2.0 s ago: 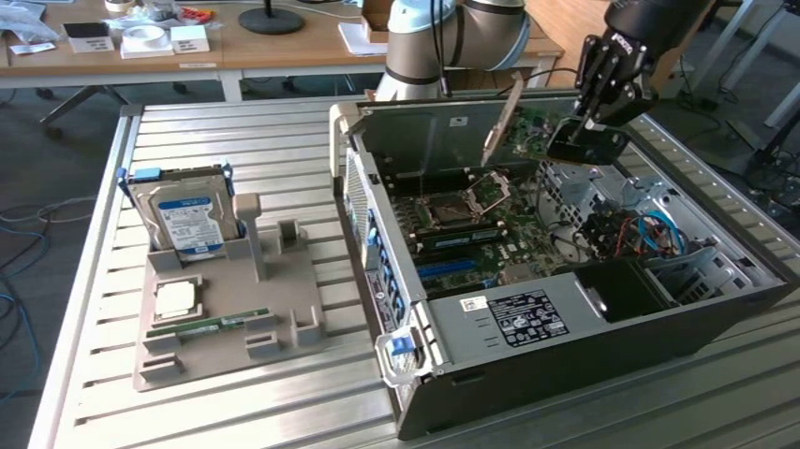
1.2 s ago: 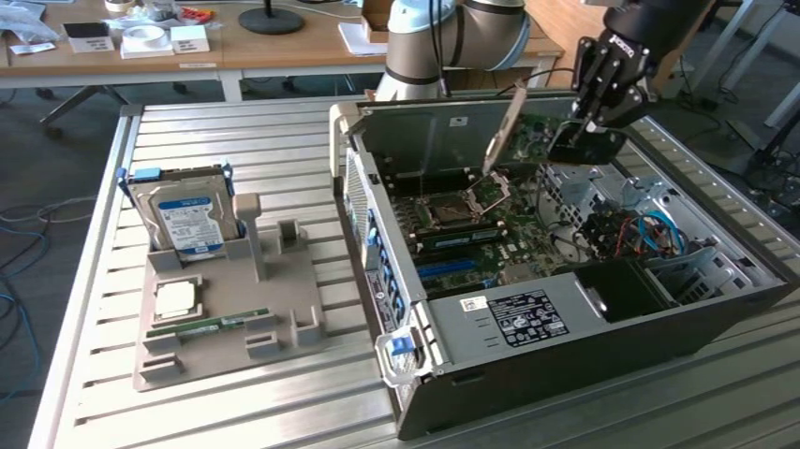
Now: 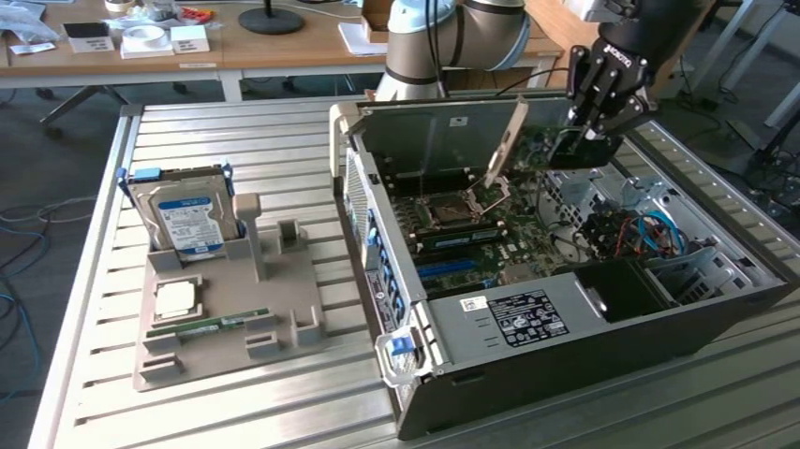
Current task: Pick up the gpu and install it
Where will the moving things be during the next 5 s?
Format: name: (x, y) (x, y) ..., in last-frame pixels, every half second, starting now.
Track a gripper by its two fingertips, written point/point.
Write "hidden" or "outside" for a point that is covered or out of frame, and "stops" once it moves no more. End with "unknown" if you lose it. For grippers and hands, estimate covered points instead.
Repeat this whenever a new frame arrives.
graphics card with metal bracket: (555, 147) (552, 149) (549, 151) (542, 153) (533, 155) (523, 159) (512, 163) (512, 164) (509, 167) (506, 171) (505, 177)
gripper: (571, 140)/(578, 149) (570, 143)/(578, 152) (565, 145)/(572, 153) (556, 146)/(563, 155) (547, 149)/(554, 158) (536, 152)/(543, 161) (527, 157)/(534, 166) (526, 158)/(532, 167) (524, 160)/(531, 169) (521, 163)/(527, 173) (517, 167)/(523, 177)

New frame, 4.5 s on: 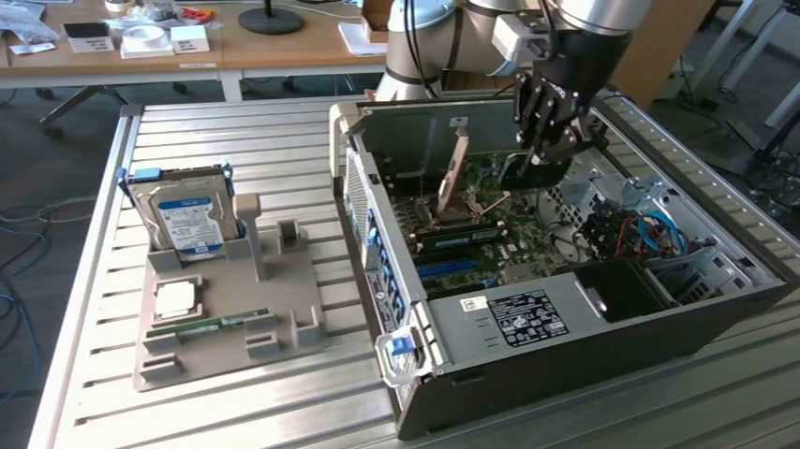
graphics card with metal bracket: (506, 171) (505, 177) (503, 182) (501, 188) (497, 193) (494, 200) (490, 204) (486, 208) (484, 211) stops
gripper: (521, 163)/(527, 173) (517, 167)/(523, 177) (517, 175)/(523, 185) (516, 182)/(522, 192) (512, 186)/(518, 196) (509, 191)/(515, 201) (505, 196)/(511, 206) (502, 201)/(507, 211) (501, 203)/(506, 213) stops

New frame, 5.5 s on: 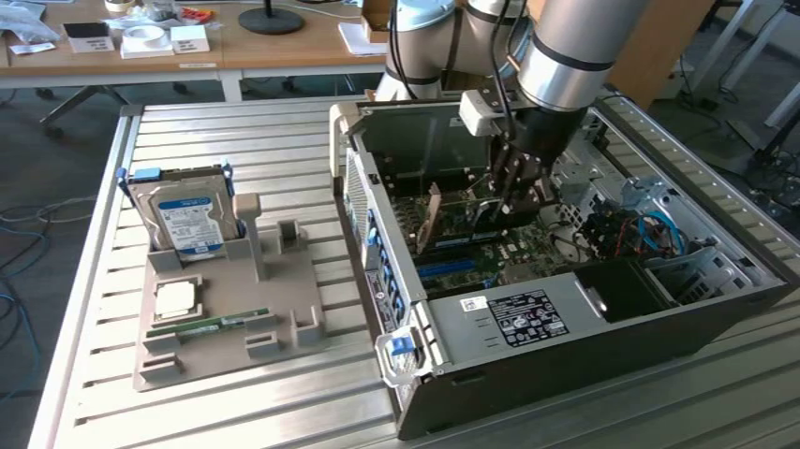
graphics card with metal bracket: (479, 217) (477, 219) (475, 222) (472, 224) (470, 226) (468, 228) (467, 230) (466, 231) stops
gripper: (494, 208)/(499, 218) (492, 211)/(498, 221) (490, 214)/(495, 224) (488, 216)/(493, 225) (487, 217)/(492, 227) (485, 220)/(490, 230) (482, 222)/(488, 232) (481, 223)/(486, 233) stops

